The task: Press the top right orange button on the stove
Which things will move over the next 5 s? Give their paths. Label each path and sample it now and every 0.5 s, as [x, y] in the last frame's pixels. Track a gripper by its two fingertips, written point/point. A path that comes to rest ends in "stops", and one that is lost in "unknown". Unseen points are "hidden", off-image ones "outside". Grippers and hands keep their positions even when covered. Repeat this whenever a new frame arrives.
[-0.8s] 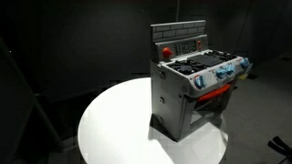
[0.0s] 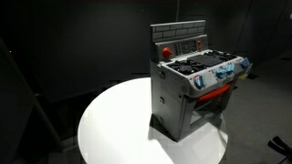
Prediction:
black robot gripper: outside outside [253, 51]/[254, 50] [231, 48]/[233, 48] [219, 47]/[221, 46] [213, 46]/[214, 45] [209, 45]/[211, 44] [207, 45]/[208, 44] [205, 45]/[206, 44] [203, 44]/[205, 44] [202, 44]/[203, 44]

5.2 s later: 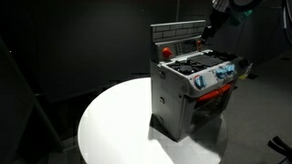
black robot gripper: [202, 44]/[203, 44] [200, 45]/[202, 45] [199, 45]/[201, 45] [200, 45]/[201, 45] [203, 44]/[204, 43] [210, 45]/[212, 45] [223, 45]/[224, 45] [242, 43]/[244, 43] [258, 43]/[261, 43] [265, 44]/[267, 44] [265, 46]/[268, 46]

